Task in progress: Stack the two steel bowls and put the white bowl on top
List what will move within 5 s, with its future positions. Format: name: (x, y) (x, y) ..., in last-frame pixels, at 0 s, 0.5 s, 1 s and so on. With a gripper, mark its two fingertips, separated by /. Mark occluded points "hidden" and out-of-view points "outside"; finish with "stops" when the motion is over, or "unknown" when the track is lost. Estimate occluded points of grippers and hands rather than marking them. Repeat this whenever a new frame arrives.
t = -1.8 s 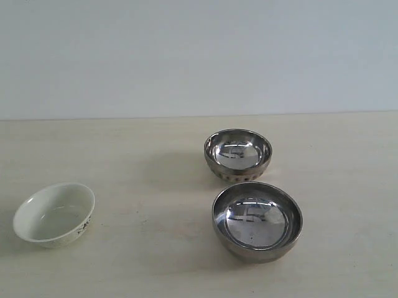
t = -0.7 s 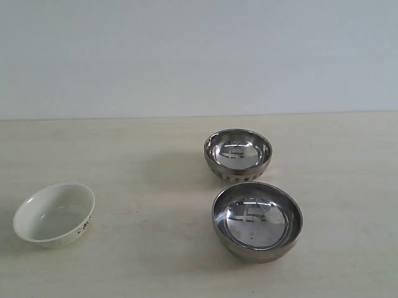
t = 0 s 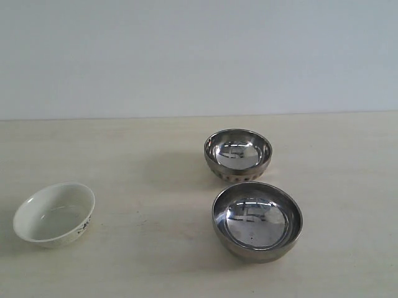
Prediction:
smooth steel bowl: (257, 222) (257, 222) (257, 222) (257, 222) (257, 222) (254, 221) (214, 201) (172, 203) (168, 219) (169, 223) (169, 224)
robot's right gripper: outside (393, 79)/(393, 79) (318, 170)/(347, 170) (282, 189)/(311, 186) (277, 216)/(304, 213) (286, 220)/(287, 220) (261, 202)/(262, 202) (213, 197)/(213, 197) (206, 219)/(206, 219) (190, 219)/(220, 216) (251, 149)/(282, 149)

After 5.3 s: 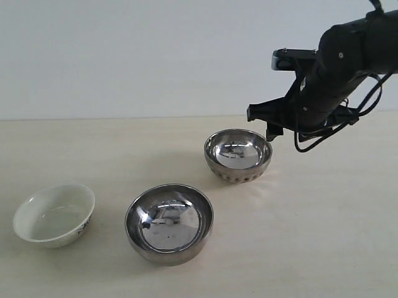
steel bowl with dimpled base: (238, 156) (238, 156) (234, 160) (219, 161) (163, 174) (164, 209) (165, 219) (166, 222) stops
robot's right gripper: (268, 137)/(297, 138) (252, 153)/(278, 153) (262, 159)/(263, 159) (271, 125)/(271, 125) (202, 163)/(203, 163) (202, 195)/(202, 194) (201, 205)/(201, 205) (189, 208)/(214, 203) (194, 166)/(222, 161) (153, 156)/(181, 148) (69, 180)/(100, 169)

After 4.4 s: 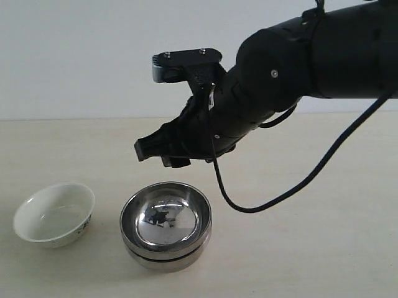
white ceramic bowl: (54, 215) (54, 215) (54, 215) (57, 215) (59, 221) (72, 208) (88, 191) (125, 193) (156, 207) (160, 215) (164, 217)
robot's right gripper: (163, 160)/(191, 152) (77, 171)/(109, 159) (66, 204)/(93, 192) (78, 217)/(103, 203) (88, 205)/(88, 205) (85, 169)/(85, 169) (102, 175)/(102, 175) (184, 163)/(184, 163) (187, 187)/(188, 186) (186, 199)/(187, 199) (176, 195)/(207, 189)

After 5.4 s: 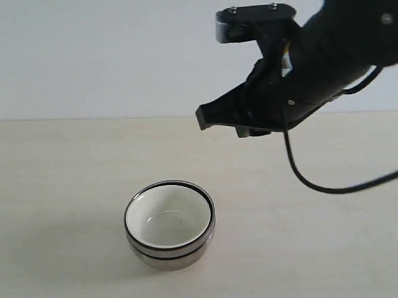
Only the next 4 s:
robot's right gripper: (236, 132)/(241, 131) (270, 150)/(270, 150) (330, 198)/(330, 198) (343, 197)/(343, 197) outside outside outside stops

